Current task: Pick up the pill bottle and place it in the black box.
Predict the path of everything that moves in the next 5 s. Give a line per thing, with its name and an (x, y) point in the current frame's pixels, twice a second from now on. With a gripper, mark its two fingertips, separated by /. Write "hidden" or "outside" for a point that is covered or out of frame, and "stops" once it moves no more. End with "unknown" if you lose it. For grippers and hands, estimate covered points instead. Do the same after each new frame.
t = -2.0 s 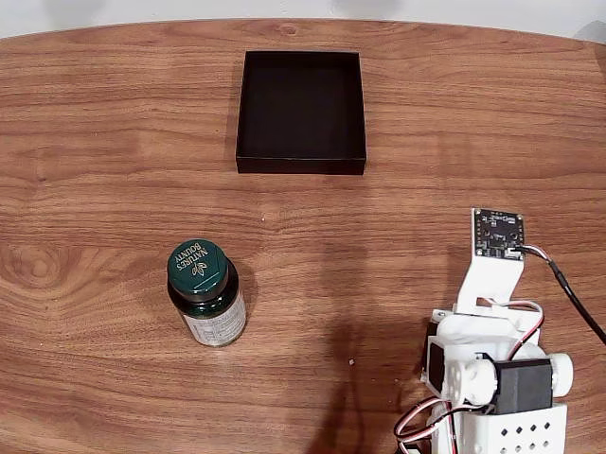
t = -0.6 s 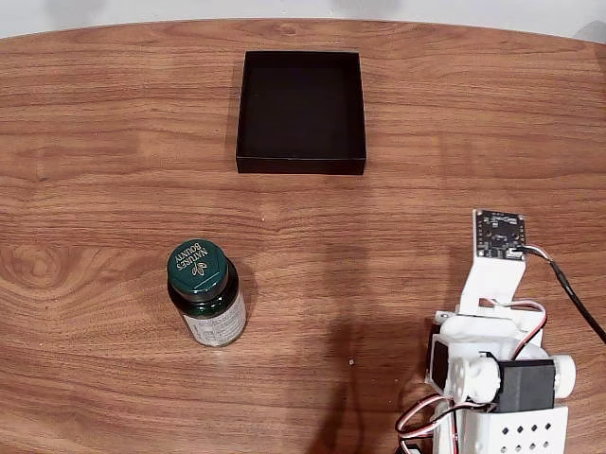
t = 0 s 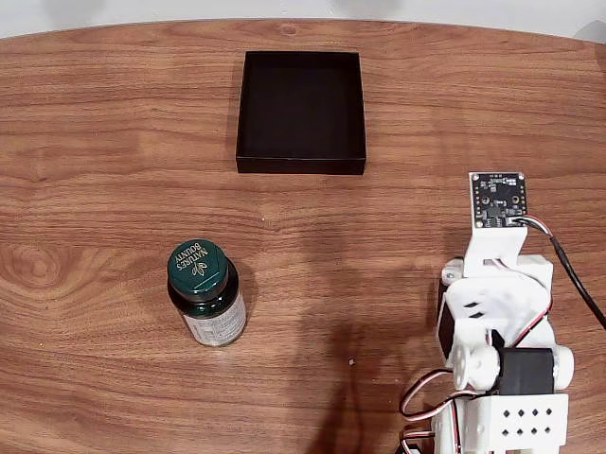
green pill bottle: (206, 293) (206, 293) (206, 293) (206, 293) (206, 293) (206, 293) (206, 293) (206, 293) (206, 293) (192, 266) (142, 159)
gripper: (579, 45)/(579, 45) (560, 30)/(531, 26) outside outside/(197, 24) (222, 25)/(104, 104) (226, 84)/(100, 176) (268, 101)/(138, 180) (255, 114)/(156, 177) (252, 128)/(158, 189) (222, 117)/(148, 166) (227, 112)/(203, 127)

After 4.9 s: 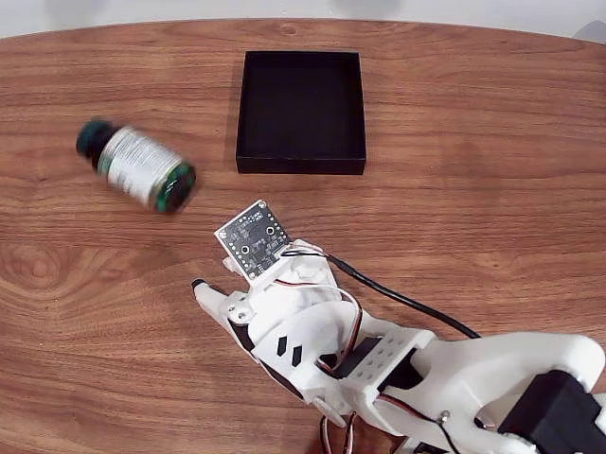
green pill bottle: (138, 166) (158, 129) (162, 121) (160, 124) (161, 123) (159, 124) (156, 122) (171, 78) (232, 18) (295, 13) (312, 51)
gripper: (227, 113)/(201, 129) (206, 62)/(138, 102) outside outside outside outside outside outside outside (461, 22)/(384, 17) (487, 161)/(417, 177)

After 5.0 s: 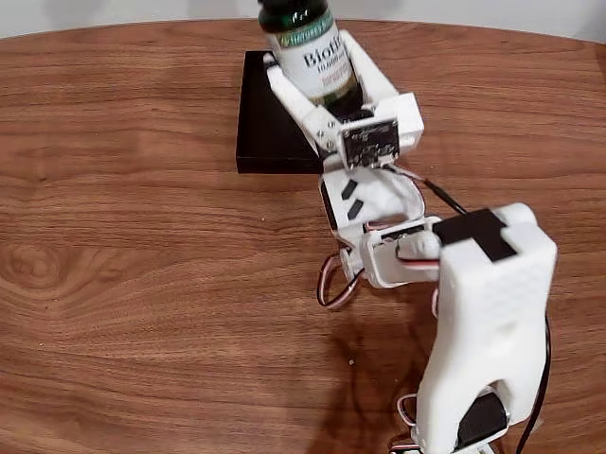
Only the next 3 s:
green pill bottle: (312, 51) (319, 77) (312, 95) (310, 105) stops
gripper: (487, 161)/(417, 177) (459, 149)/(404, 173) (438, 104)/(386, 124) (417, 50)/(324, 79) outside outside outside

